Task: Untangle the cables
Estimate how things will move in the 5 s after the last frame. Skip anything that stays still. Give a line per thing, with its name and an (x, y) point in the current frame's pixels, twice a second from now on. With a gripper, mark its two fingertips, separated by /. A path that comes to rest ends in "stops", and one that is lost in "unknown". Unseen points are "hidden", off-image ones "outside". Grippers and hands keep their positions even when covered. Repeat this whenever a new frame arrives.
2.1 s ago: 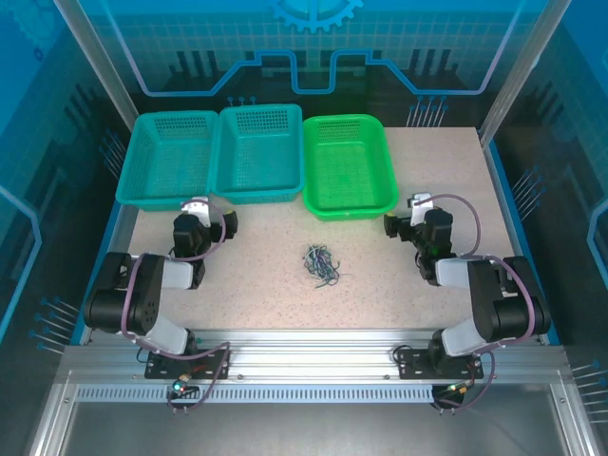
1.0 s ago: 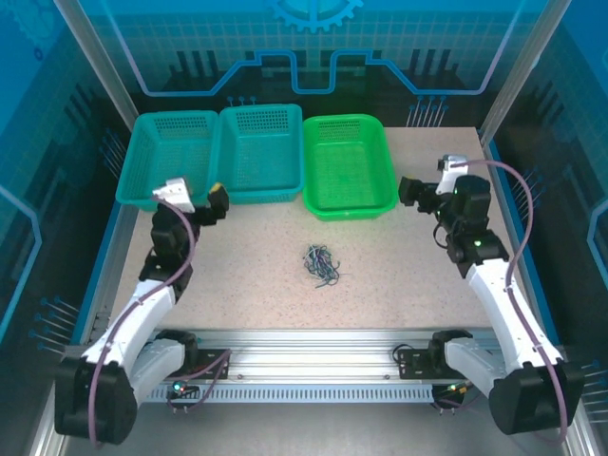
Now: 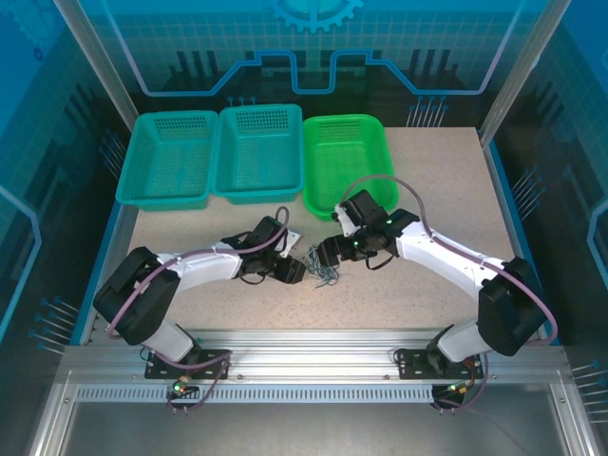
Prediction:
white cable: (321, 263) (316, 257) (311, 252) (306, 246) (299, 246) (291, 245) (311, 279) (354, 332) (354, 331) (353, 328) (352, 324)
white cable: (320, 262) (327, 261) (334, 259) (341, 257) (349, 257) (357, 256) (356, 257) (364, 256) (365, 248) (359, 254) (353, 261)
white cable: (320, 262) (327, 261) (334, 259) (341, 257) (349, 257) (357, 256) (356, 257) (364, 256) (365, 248) (359, 254) (353, 261)
black cable: (322, 266) (328, 263) (335, 260) (341, 257) (349, 257) (357, 257) (358, 258) (364, 257) (366, 249) (361, 256) (355, 263)
green cable: (321, 264) (328, 263) (334, 261) (341, 259) (348, 258) (356, 256) (356, 257) (365, 256) (365, 248) (359, 255) (352, 262)
robot's left gripper: (289, 268)/(301, 274) (299, 267)/(300, 267) (263, 230)/(264, 230) (262, 243)/(262, 243) (269, 249)/(269, 249) (233, 243)/(234, 243) (249, 248)/(273, 251) (324, 269)/(339, 295) (347, 276)/(371, 284) (357, 276)/(357, 276) (340, 261)/(341, 261)
robot's right gripper: (323, 258)/(349, 252) (315, 265)/(334, 261) (361, 258)/(371, 258) (375, 253)/(393, 254) (330, 251)/(356, 252) (380, 258)/(380, 258) (375, 247)/(375, 247) (375, 239)/(376, 239) (385, 233)/(385, 233) (402, 234)/(402, 234) (391, 249)/(405, 254)

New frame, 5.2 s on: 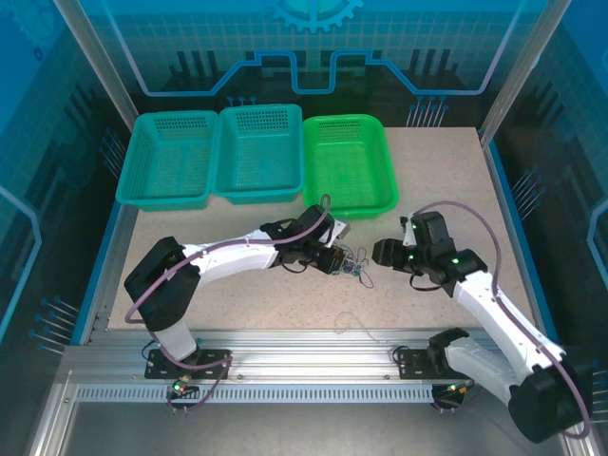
white cable: (351, 323) (330, 300) (309, 278) (296, 266) (302, 267) (304, 213) (279, 163) (228, 170) (176, 178) (166, 180) (166, 180)
white cable: (351, 263) (364, 261) (378, 259) (389, 263) (392, 272) (390, 273) (390, 273) (390, 273) (390, 273) (387, 272) (364, 264)
white cable: (351, 263) (364, 261) (378, 259) (389, 263) (392, 272) (390, 273) (390, 273) (390, 273) (390, 273) (387, 272) (364, 264)
black cable: (353, 266) (367, 264) (380, 262) (391, 265) (395, 272) (394, 272) (394, 272) (394, 272) (394, 272) (389, 271) (366, 263)
green cable: (350, 265) (363, 262) (376, 259) (387, 264) (390, 273) (389, 274) (389, 274) (389, 274) (389, 274) (385, 273) (363, 267)
robot's left gripper: (339, 262)/(339, 263) (333, 270)/(333, 270) (311, 254)/(311, 254) (277, 238)/(278, 238) (302, 252)/(302, 252) (297, 243)/(298, 243) (215, 77)/(215, 77) (139, 91)/(140, 91) (150, 144)/(168, 132) (254, 173)/(272, 172) (301, 227)/(318, 233)
robot's right gripper: (375, 252)/(392, 256) (345, 259)/(366, 264) (368, 261)/(369, 262) (428, 262)/(428, 263) (402, 265)/(418, 274) (373, 259)/(398, 262) (359, 238)/(384, 239) (361, 239)/(386, 240) (387, 230)/(415, 240) (403, 256)/(427, 271) (386, 264)/(387, 264)

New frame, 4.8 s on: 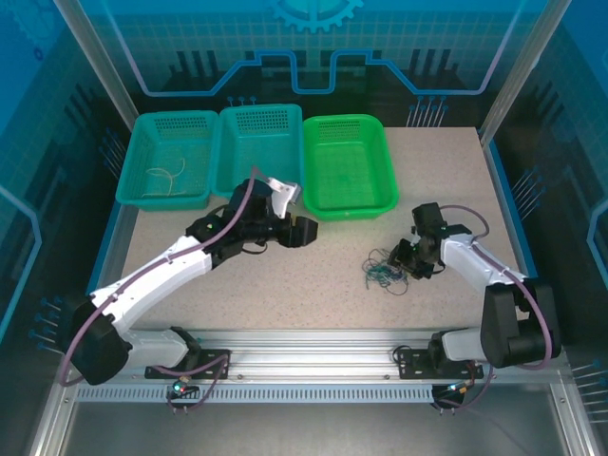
white cable: (384, 271) (339, 256) (323, 251) (335, 243) (346, 254) (348, 251) (349, 245) (357, 240) (365, 238) (371, 249) (366, 263)
white cable: (384, 271) (340, 256) (326, 251) (340, 244) (349, 254) (350, 251) (350, 245) (357, 240) (366, 238) (381, 249) (390, 269)
black cable: (386, 271) (341, 255) (327, 250) (339, 243) (348, 253) (350, 251) (350, 246) (358, 242) (368, 240) (383, 254) (393, 279)
green cable: (382, 273) (339, 261) (323, 258) (337, 246) (347, 258) (349, 253) (349, 245) (356, 238) (364, 234) (379, 246) (389, 268)
robot's left gripper: (301, 222)/(317, 228) (296, 237)/(314, 246) (315, 252)/(318, 253) (294, 241)/(295, 241) (284, 244)/(296, 245) (300, 258)/(312, 259) (316, 260)/(327, 263) (350, 271)/(362, 284) (362, 251)/(374, 261) (344, 250)/(344, 250) (335, 256)/(335, 256)
robot's right gripper: (392, 264)/(403, 270) (350, 245)/(351, 245) (330, 241)/(331, 241) (368, 234)/(369, 235) (372, 251)/(373, 251) (368, 257)/(369, 257) (372, 247)/(373, 247) (378, 240)/(378, 241) (383, 237)/(383, 238) (415, 247)/(415, 250) (404, 253)/(424, 267)

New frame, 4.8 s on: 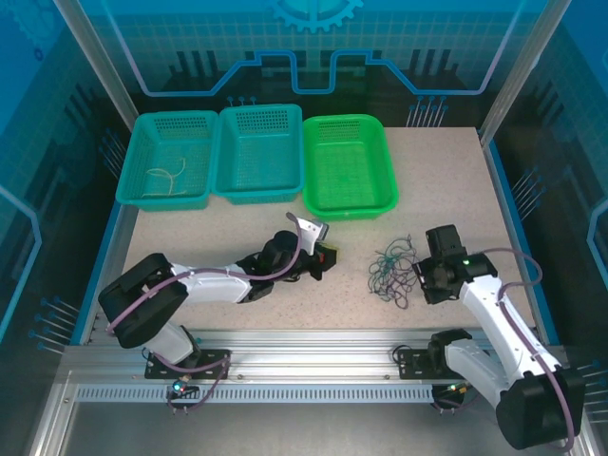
white cable: (371, 264) (360, 262) (324, 255) (320, 262) (325, 266) (330, 266) (337, 266) (324, 249) (314, 233) (315, 222) (248, 200)
white cable: (391, 267) (389, 271) (393, 270) (391, 264) (387, 256) (384, 249) (388, 247) (350, 247) (320, 246) (320, 243) (360, 246)
black cable: (393, 276) (392, 282) (396, 281) (396, 273) (392, 266) (389, 261) (390, 258) (372, 271) (357, 281) (359, 283) (377, 287)
green cable: (390, 266) (388, 271) (392, 269) (391, 260) (386, 251) (383, 244) (388, 241) (351, 246) (322, 248) (323, 247) (363, 251)
robot's left gripper: (338, 251)/(338, 251) (332, 252)/(332, 253) (258, 219)/(258, 219) (250, 250)/(265, 251) (327, 248)/(342, 274) (353, 259)/(358, 287) (353, 275)/(353, 275) (308, 223)/(308, 223) (312, 223)/(313, 223) (314, 222)/(315, 222) (261, 194)/(262, 195)
robot's right gripper: (420, 273)/(427, 290) (368, 258)/(396, 262) (409, 278)/(409, 278) (407, 260)/(407, 260) (386, 237)/(386, 237) (388, 238)/(388, 238) (402, 234)/(403, 235) (444, 264)/(444, 264) (396, 241)/(414, 246) (331, 265)/(351, 263) (366, 263)/(366, 263)

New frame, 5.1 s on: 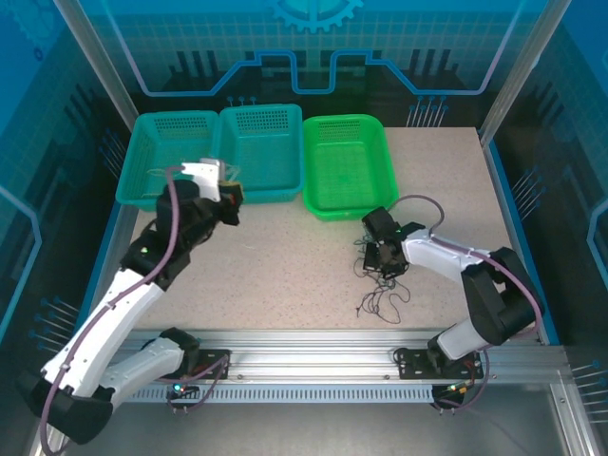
white cable: (231, 195) (189, 176) (182, 171) stops
white cable: (370, 247) (372, 242) (372, 239) (371, 241) (361, 239) (346, 235) (336, 233) (312, 222) (279, 203) (240, 182) (189, 160)
black cable: (382, 288) (381, 287) (381, 287) (381, 287) (377, 287) (370, 287) (365, 284) (367, 286) (373, 292) (378, 296) (379, 296)
green cable: (372, 252) (374, 247) (375, 245) (375, 247) (366, 246) (353, 243) (343, 242) (352, 246) (372, 253) (388, 259) (388, 259)
robot's left gripper: (238, 185)/(239, 185) (160, 121)/(161, 121) (162, 139)/(182, 128) (275, 194)/(293, 199) (283, 208)/(304, 217) (297, 211)/(319, 217) (316, 220)/(330, 216) (318, 209)/(318, 209) (270, 188)/(270, 188) (210, 142)/(210, 141) (158, 145)/(168, 138)
robot's right gripper: (376, 266)/(377, 266) (365, 247)/(381, 250) (376, 244)/(395, 248) (362, 248)/(382, 252) (375, 249)/(375, 249) (350, 253)/(350, 253) (337, 248)/(337, 247) (339, 245)/(341, 243) (384, 255)/(386, 255) (377, 249)/(385, 250) (383, 239)/(404, 245)

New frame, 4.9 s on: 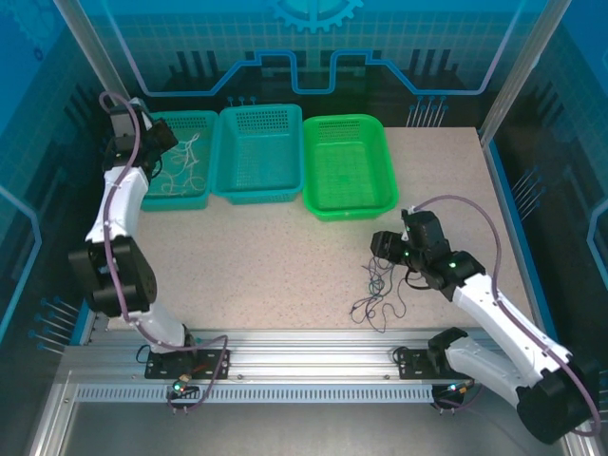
white cable: (189, 158) (189, 168) (189, 179) stops
black cable: (379, 296) (379, 296) (380, 296) (378, 286) (370, 274) (363, 269) (358, 263) (349, 252) (340, 251) (334, 253) (330, 253)
green cable: (388, 259) (387, 259) (387, 259) (385, 240) (376, 229) (370, 227) (377, 229) (401, 243) (404, 268) (395, 279) (392, 280)
robot's left gripper: (164, 132)/(165, 132) (173, 131)/(187, 123) (282, 192)/(295, 197) (307, 206)/(318, 218) (327, 216)/(338, 228) (345, 222)/(353, 236) (362, 231)/(362, 231) (322, 204)/(323, 205) (288, 173)/(289, 173) (299, 185)/(300, 185) (299, 186)/(299, 186)
robot's right gripper: (377, 240)/(397, 244) (397, 243)/(417, 252) (386, 254)/(395, 258) (389, 230)/(390, 230) (367, 216)/(368, 216) (356, 219)/(356, 219) (359, 214)/(359, 214) (390, 219)/(391, 219) (419, 251)/(420, 253) (381, 240)/(409, 241) (333, 260)/(357, 249)

